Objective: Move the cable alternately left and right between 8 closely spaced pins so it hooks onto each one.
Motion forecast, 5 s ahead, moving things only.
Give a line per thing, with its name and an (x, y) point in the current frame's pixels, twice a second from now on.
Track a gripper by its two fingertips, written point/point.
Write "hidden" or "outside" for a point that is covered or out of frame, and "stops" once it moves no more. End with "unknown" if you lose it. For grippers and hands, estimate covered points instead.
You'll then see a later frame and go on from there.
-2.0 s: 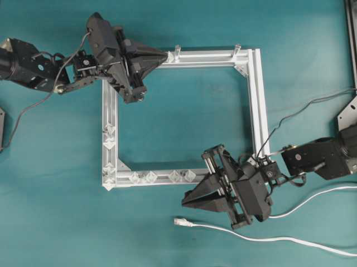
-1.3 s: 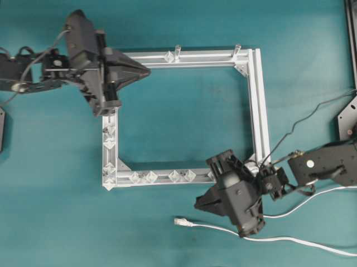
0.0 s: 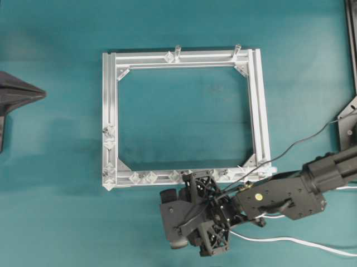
white cable: (282, 224) (282, 224) (282, 224) (283, 223) (286, 220) (292, 220) (297, 219) (300, 217) (298, 215) (298, 214) (297, 212)
robot's left gripper: (40, 88)/(40, 92) (32, 88)/(32, 92) stops
robot's right gripper: (180, 236)/(177, 207) (179, 235)/(179, 207) (176, 228)/(176, 218) (177, 230)/(177, 221) (184, 227)/(185, 217) (205, 221)/(208, 211) (221, 204)/(225, 195) (233, 181)/(239, 174) (236, 169)/(243, 163) (236, 167)/(243, 162) (234, 161)/(242, 156)

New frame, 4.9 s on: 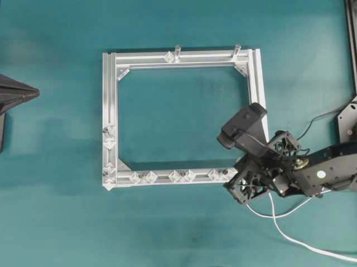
white cable: (298, 213) (295, 207) (291, 203) (287, 202) (287, 205) (286, 206) (286, 206) (285, 206) (284, 205) (283, 204) (281, 203)
robot's right gripper: (235, 164)/(242, 158) (232, 142)/(239, 137) (219, 132)/(227, 129) (194, 132)/(202, 128) (196, 145)/(203, 141) (199, 166)/(207, 163) (198, 170)/(207, 168) (197, 171)/(205, 168) (197, 171)/(205, 168) (201, 184)/(209, 182) (198, 198)/(206, 196)

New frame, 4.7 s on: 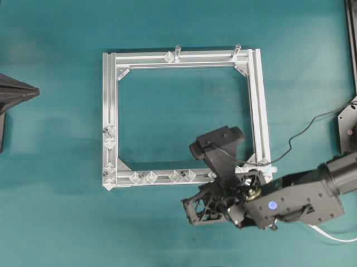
white cable: (283, 204) (280, 202) (277, 200) (276, 200) (274, 199) (273, 198) (273, 198) (273, 198) (271, 194) (269, 192) (264, 191)
robot's right gripper: (201, 191)/(210, 189) (192, 199)/(201, 197) (165, 202)/(174, 199) (159, 192)/(168, 190) (155, 171)/(163, 169) (153, 163)/(162, 161) (154, 163)/(162, 161) (153, 163)/(162, 161) (151, 144)/(160, 142) (145, 134)/(153, 132) (123, 136)/(131, 134)

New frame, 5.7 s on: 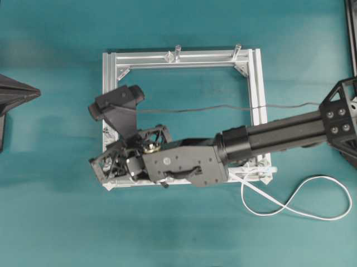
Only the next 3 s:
white cable: (258, 190) (256, 191) (255, 192) (254, 192) (254, 192) (249, 192) (243, 193)
robot's right gripper: (111, 148)/(120, 145) (112, 171)/(121, 168) (114, 177)/(123, 174) (114, 176)/(122, 173) (112, 176)/(121, 173) (113, 193)/(122, 189) (97, 194)/(106, 190)

